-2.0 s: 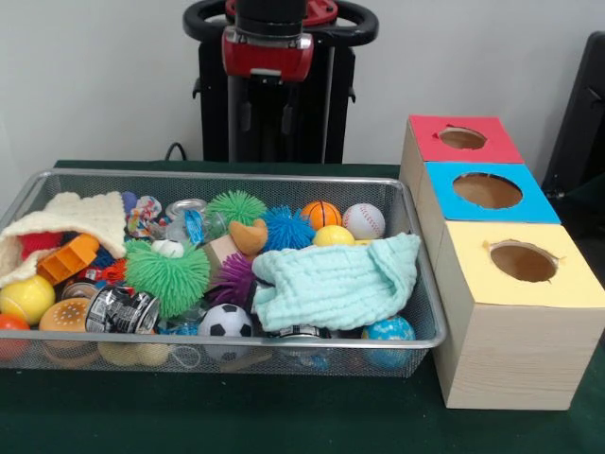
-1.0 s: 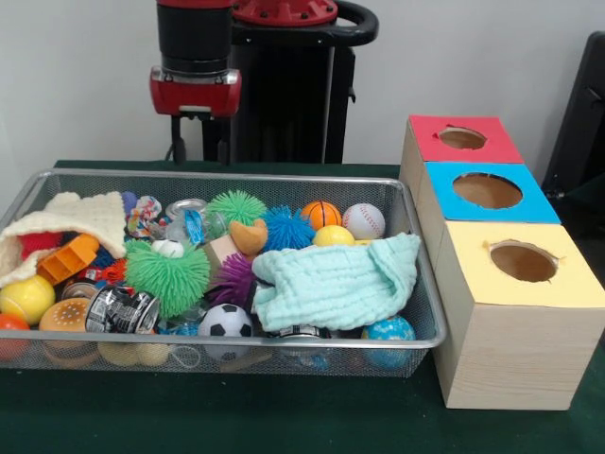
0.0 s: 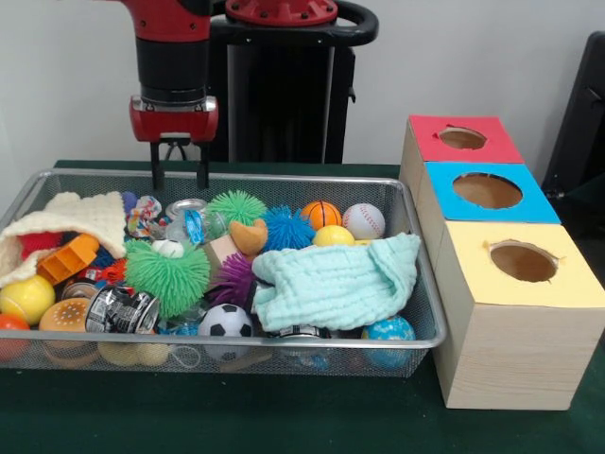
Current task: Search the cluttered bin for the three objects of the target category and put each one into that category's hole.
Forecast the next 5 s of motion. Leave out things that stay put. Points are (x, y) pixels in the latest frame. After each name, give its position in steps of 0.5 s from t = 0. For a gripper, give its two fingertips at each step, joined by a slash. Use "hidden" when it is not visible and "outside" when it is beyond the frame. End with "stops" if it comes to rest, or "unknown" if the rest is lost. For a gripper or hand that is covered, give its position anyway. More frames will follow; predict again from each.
gripper: (195, 188)/(163, 189) (189, 210)/(157, 212) (183, 216)/(151, 218) (180, 211)/(149, 213) (168, 209)/(137, 210) (150, 205)/(119, 206) (139, 201)/(107, 201) (140, 202)/(108, 202) (139, 202)/(107, 202) (139, 204)/(107, 204) (145, 207)/(114, 208)

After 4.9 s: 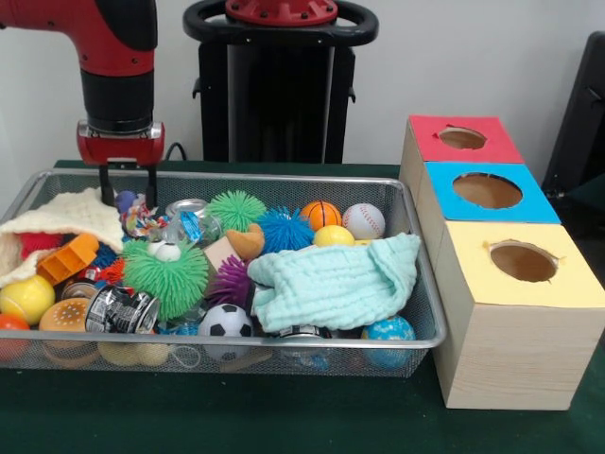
gripper: (144, 207)/(112, 208) (146, 207)/(115, 208) (147, 208)/(115, 209) (147, 208)/(116, 209) (145, 209)/(116, 210) (132, 210)/(132, 210) (141, 210)/(141, 210) (190, 183)/(190, 183) (228, 150)/(228, 150) (232, 138)/(232, 138) (239, 175)/(215, 177)

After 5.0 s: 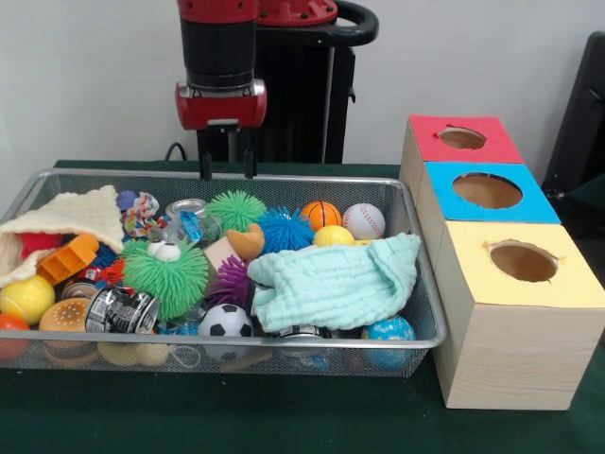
crushed clear plastic bottle with blue label: (191, 230) (191, 230) (189, 231) (186, 231) (182, 229) (178, 225) (186, 226) stops
gripper: (236, 182)/(204, 185) (215, 209)/(184, 212) (203, 220)/(173, 223) (203, 221)/(173, 223) (196, 212)/(166, 215) (199, 198)/(168, 202) (215, 201)/(185, 206) (211, 199)/(181, 203) (196, 195)/(166, 198) (175, 194)/(144, 196) (153, 191)/(122, 192)

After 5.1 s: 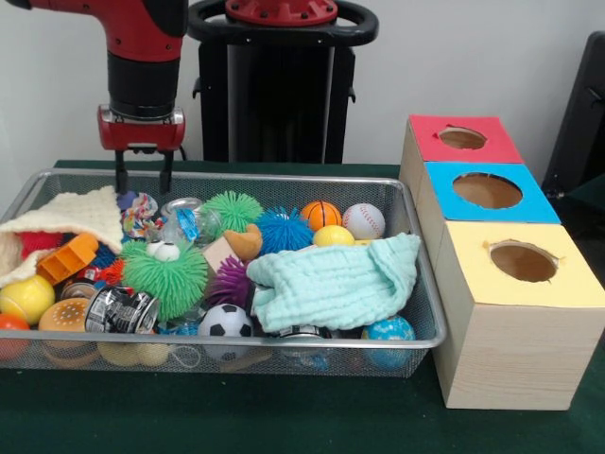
multicolored patterned cloth: (140, 217) (140, 217) (141, 216) (142, 216) (143, 216) (149, 218) (160, 217) (172, 217) stops
silver can: (182, 211) (182, 211) (184, 211) (186, 210) (187, 211) (198, 212) (220, 211) (227, 212) (227, 213) (222, 215) (218, 220)
green spiky ball: (232, 215) (232, 215) (232, 215) (232, 215) (233, 214) (243, 212) (258, 208) (264, 206) (264, 206) (258, 207) (253, 209)
gripper: (156, 192)/(125, 193) (143, 195)/(112, 196) (151, 211)/(121, 212) (155, 217)/(126, 219) (150, 217)/(120, 220) (164, 214)/(134, 219) (185, 222)/(155, 228) (197, 230)/(166, 236) (200, 231)/(168, 238) (198, 233)/(165, 239) (196, 234)/(162, 241)

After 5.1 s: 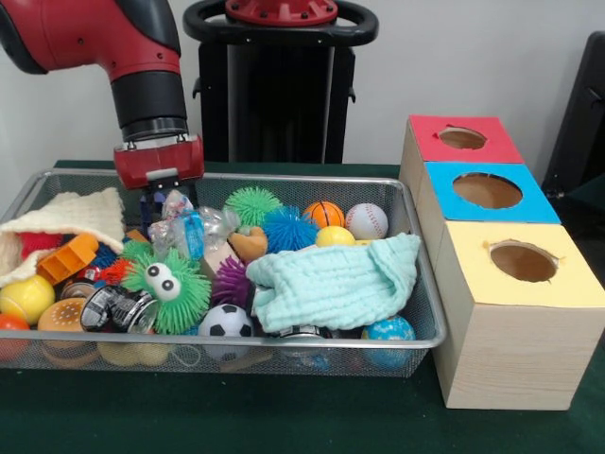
multicolored patterned cloth: (175, 218) (175, 218) (189, 212) (233, 194) (227, 163) (259, 144) (358, 138) (481, 134) (549, 140) (552, 168) (532, 208)
crushed clear plastic bottle with blue label: (192, 233) (200, 240) (209, 246) stops
gripper: (196, 235)/(162, 241) (177, 239)/(177, 239) (189, 231)/(189, 231) (231, 201)/(231, 201) (218, 170)/(218, 170) (248, 150)/(248, 150) (359, 148)/(359, 148) (479, 144)/(479, 144) (568, 142)/(568, 142) (546, 166)/(546, 166) (531, 213)/(531, 213)

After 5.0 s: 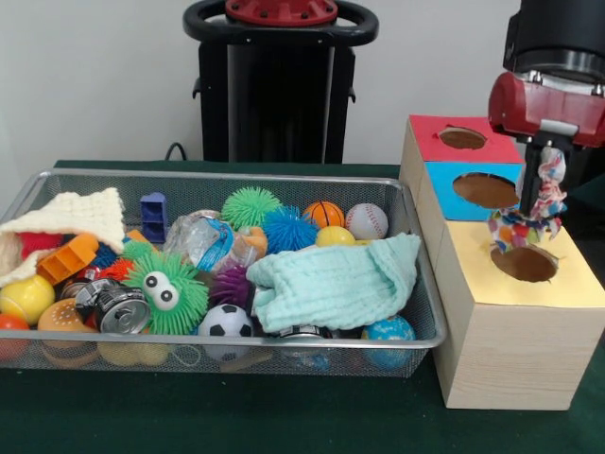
multicolored patterned cloth: (532, 208) (530, 247) (527, 255) (527, 257) (527, 258) (527, 258) (529, 259) (530, 259) (530, 259) (525, 260) (525, 262)
gripper: (530, 222)/(530, 222) (521, 264)/(521, 264) (510, 271)/(510, 271) (509, 275)/(509, 275) (508, 275)/(508, 275) (509, 275)/(509, 275) (509, 276)/(509, 276) (510, 275)/(510, 275) (507, 276)/(507, 276) (504, 278)/(504, 278) (503, 285)/(503, 285)

